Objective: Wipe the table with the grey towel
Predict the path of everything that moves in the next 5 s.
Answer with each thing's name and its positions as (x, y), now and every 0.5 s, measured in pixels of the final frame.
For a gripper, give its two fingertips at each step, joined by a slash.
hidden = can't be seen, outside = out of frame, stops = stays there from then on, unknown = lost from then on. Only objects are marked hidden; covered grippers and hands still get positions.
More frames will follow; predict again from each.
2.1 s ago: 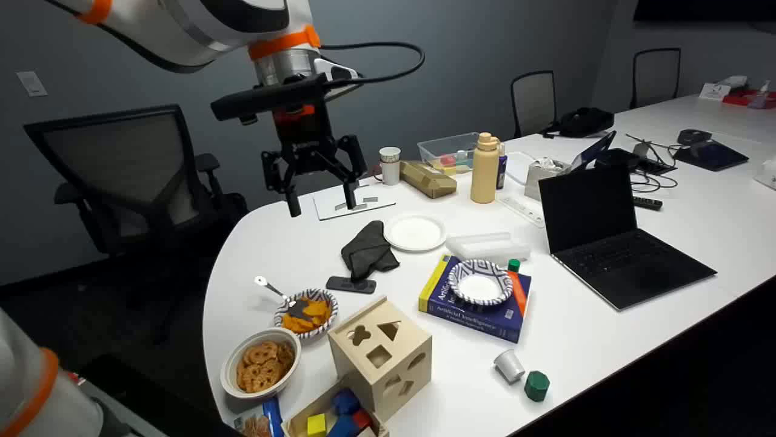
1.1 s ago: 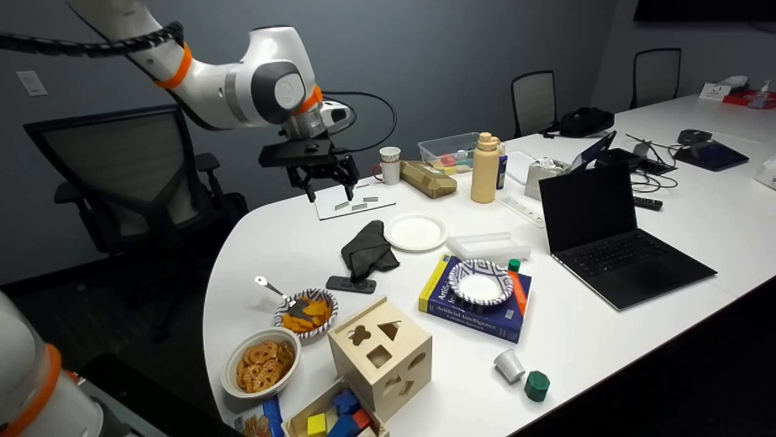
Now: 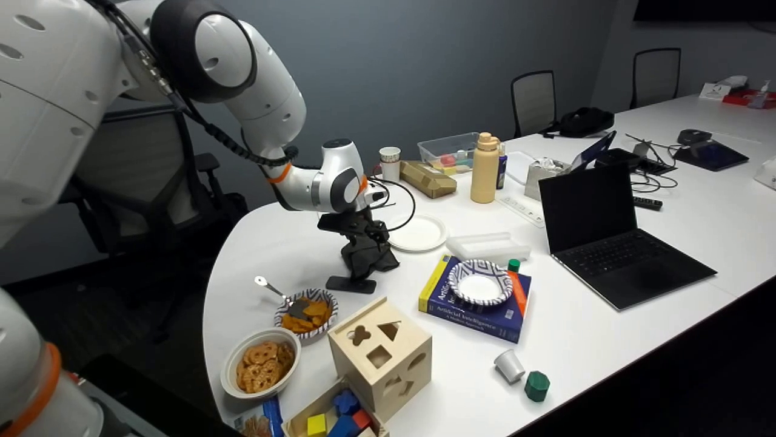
dark grey towel: (369, 252) (369, 255) (375, 256) (396, 263) (390, 265) (382, 268) (385, 275) (388, 283) (388, 282) (378, 279) (377, 290)
white paper plate: (415, 232) (415, 232) (420, 232) (439, 231) (444, 230) stops
small black remote: (350, 285) (350, 285) (350, 285) (350, 285) (349, 286) (346, 287) (341, 290) (336, 293) stops
gripper: (381, 249)/(355, 245) (377, 259)/(362, 256) (374, 255)/(372, 254) (399, 266)/(397, 266) (406, 277)/(404, 277) (382, 275)/(380, 274) (364, 285)/(362, 284) (386, 301)/(384, 300) (390, 295)/(388, 294) (378, 285)/(376, 285) (370, 308)/(369, 307)

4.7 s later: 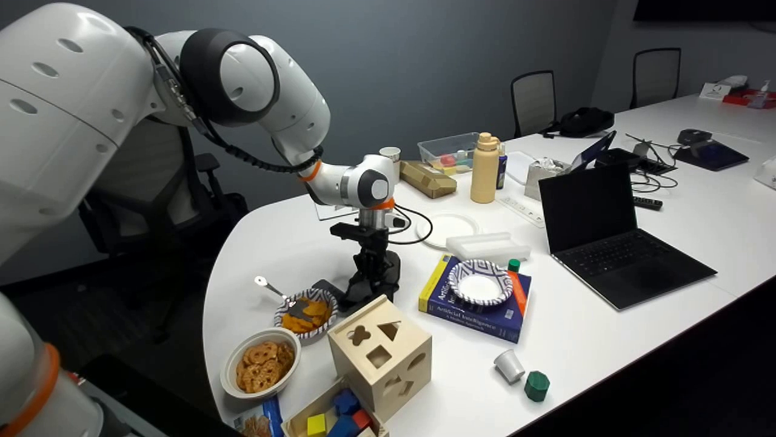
dark grey towel: (372, 282) (380, 297) (386, 298) (376, 295) (367, 300) (382, 300) (390, 285) (392, 285) (395, 285) (394, 282) (380, 279)
gripper: (373, 293)/(371, 293) (374, 317)/(372, 316) (385, 317)/(384, 317) (374, 306)/(373, 306) (362, 318)/(360, 317) (382, 319)/(380, 319) (386, 298)/(385, 297) (378, 295)/(376, 294) (388, 302)/(386, 301) (396, 293)/(394, 293) (377, 287)/(375, 287)

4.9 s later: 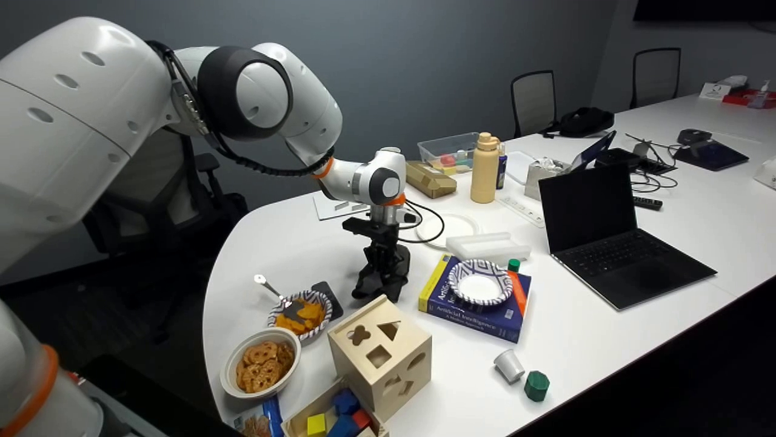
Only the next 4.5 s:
dark grey towel: (383, 274) (370, 293) (379, 289) (388, 284) (370, 285) (384, 294) (386, 277) (379, 270) (371, 265) (363, 260)
gripper: (383, 285)/(381, 285) (368, 309)/(366, 308) (385, 322)/(383, 321) (387, 295)/(385, 295) (371, 298)/(369, 297) (382, 312)/(380, 311) (388, 291)/(386, 290) (364, 265)/(362, 264) (368, 264)/(359, 260) (367, 244)/(343, 236)

